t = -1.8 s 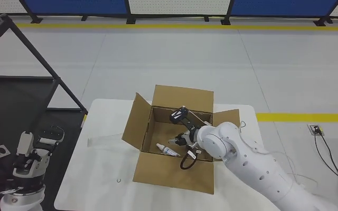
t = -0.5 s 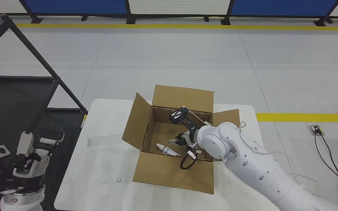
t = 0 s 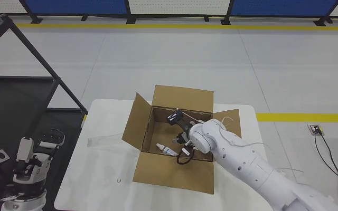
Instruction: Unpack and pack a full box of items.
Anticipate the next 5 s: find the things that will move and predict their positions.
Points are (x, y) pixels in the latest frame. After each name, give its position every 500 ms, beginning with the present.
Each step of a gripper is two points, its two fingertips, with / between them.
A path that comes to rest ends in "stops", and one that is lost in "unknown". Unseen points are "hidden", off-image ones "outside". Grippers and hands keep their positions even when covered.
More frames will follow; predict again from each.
splined metal cylinder: hidden hidden hidden hidden hidden (183, 129) (193, 130) (234, 140) (257, 160) (253, 171) (250, 172)
robot's left gripper: (56, 131)/(25, 141) (54, 129)/(24, 138) (56, 127)/(27, 137) (57, 128)/(28, 138) (59, 129)/(29, 137) (64, 127)/(39, 134) (59, 131)/(32, 139) (71, 127)/(48, 134) (79, 125)/(59, 132) (80, 126)/(62, 133) (78, 128)/(59, 136)
robot's right gripper: (172, 143)/(194, 125) (179, 145)/(197, 133) (182, 148)/(197, 137) (186, 143)/(190, 140) (180, 129)/(184, 126) (182, 132)/(187, 128) (183, 134)/(187, 129) (237, 140)/(243, 136) (258, 163)/(264, 161) (251, 175)/(256, 172) (246, 173)/(253, 169)

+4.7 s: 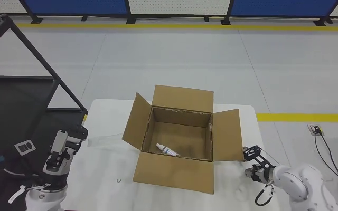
robot's left gripper: (80, 126)/(61, 134) (76, 129)/(57, 137) (65, 128)/(41, 137) (36, 138)/outside (36, 137)/outside (36, 137)/outside (37, 137)/outside (44, 137)/(15, 145) (49, 139)/(26, 146) (56, 142)/(38, 150) (60, 149)/(47, 159)
robot's right gripper: (249, 174)/(254, 171) (242, 174)/(256, 166) (245, 144)/(273, 134) (200, 136)/(227, 112) (164, 137)/(188, 115) (157, 138)/(183, 122) (156, 139)/(182, 122) (158, 148)/(180, 128) (158, 148)/(179, 129) (160, 152)/(178, 133) (158, 157)/(175, 137)

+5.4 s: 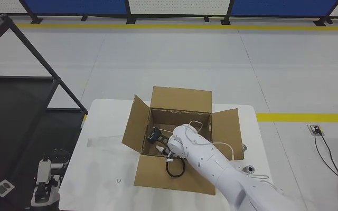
small white spray bottle: (167, 152) (172, 149) (177, 145) (181, 141) (183, 137) (198, 139) (238, 164) (245, 168) (242, 169) (239, 171) (237, 171)
robot's left gripper: (57, 151)/(44, 163) (54, 152)/(39, 165) (55, 152)/(40, 164) (60, 150)/(47, 163) (56, 152)/(43, 167) (56, 155)/(43, 171) (69, 153)/(62, 169) (77, 155)/(73, 171) stops
robot's right gripper: (161, 161)/(175, 142) (168, 152)/(171, 148) (173, 145)/(176, 142) (178, 141)/(182, 138) (182, 141)/(187, 138) (190, 136)/(195, 132) (245, 169)/(248, 163) (247, 173)/(250, 167) (245, 170)/(247, 166) (240, 173)/(243, 169) (237, 172)/(240, 168)

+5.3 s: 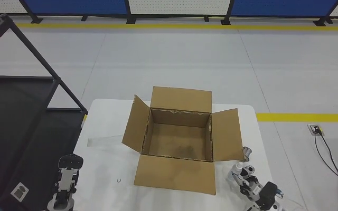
robot's left gripper: (72, 156)/(68, 172) (73, 155)/(69, 170) (73, 154)/(69, 169) (73, 154)/(69, 169) (64, 152)/(56, 169) (61, 151)/(52, 167) (53, 156)/(43, 172) (51, 158)/(41, 174) (55, 155)/(47, 171) (55, 155)/(46, 170) (58, 154)/(50, 169)
robot's right gripper: (234, 173)/(237, 169) (233, 172)/(237, 168) (233, 177)/(241, 169) (235, 187)/(251, 170) (253, 190)/(272, 170) (245, 188)/(267, 166) (231, 170)/(248, 149) (224, 163)/(241, 146) (216, 166)/(228, 153) (219, 164)/(230, 151) (232, 168)/(240, 153)

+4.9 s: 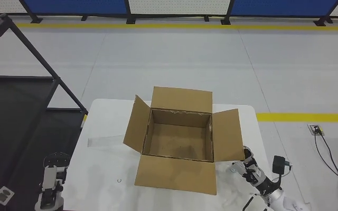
open cardboard box: (181, 139) (181, 139) (181, 139) (180, 139) (176, 137) (172, 134) stops
small white spray bottle: (237, 168) (230, 170) (230, 170) (230, 170) (230, 170) hidden hidden (230, 170) (232, 168) (234, 164) (222, 156)
robot's left gripper: (57, 154)/(50, 170) (61, 154)/(55, 169) (60, 156)/(53, 172) (58, 158)/(51, 175) (52, 161)/(44, 179) (46, 163)/(35, 182) (46, 163)/(35, 181) (54, 159)/(45, 176) (60, 155)/(54, 172) (58, 154)/(51, 169) (49, 156)/(38, 171)
robot's right gripper: (233, 166)/(242, 151) (220, 172)/(230, 157) (212, 173)/(225, 159) (205, 166)/(220, 155) (196, 164)/(211, 152) (189, 159)/(205, 147) (202, 164)/(221, 148) (225, 180)/(253, 165) (222, 178)/(247, 166) (227, 166)/(233, 164) (235, 142)/(242, 139)

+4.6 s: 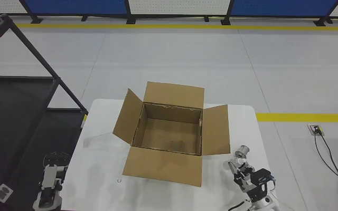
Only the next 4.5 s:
small white spray bottle: (234, 164) (219, 154) (205, 144) (193, 136) hidden hidden hidden hidden hidden hidden
robot's left gripper: (57, 154)/(50, 168) (46, 157)/(33, 173) (42, 159)/(27, 176) (56, 152)/(46, 167) (35, 161)/(20, 177) (31, 163)/(14, 180) stops
robot's right gripper: (230, 162)/(235, 160) (229, 138)/(236, 135) (188, 135)/(194, 131) (182, 132)/(189, 127) (152, 113)/(158, 109) (155, 115)/(160, 112) (162, 119)/(168, 117) (161, 121)/(166, 119) (160, 124)/(173, 119) (155, 127)/(179, 118)

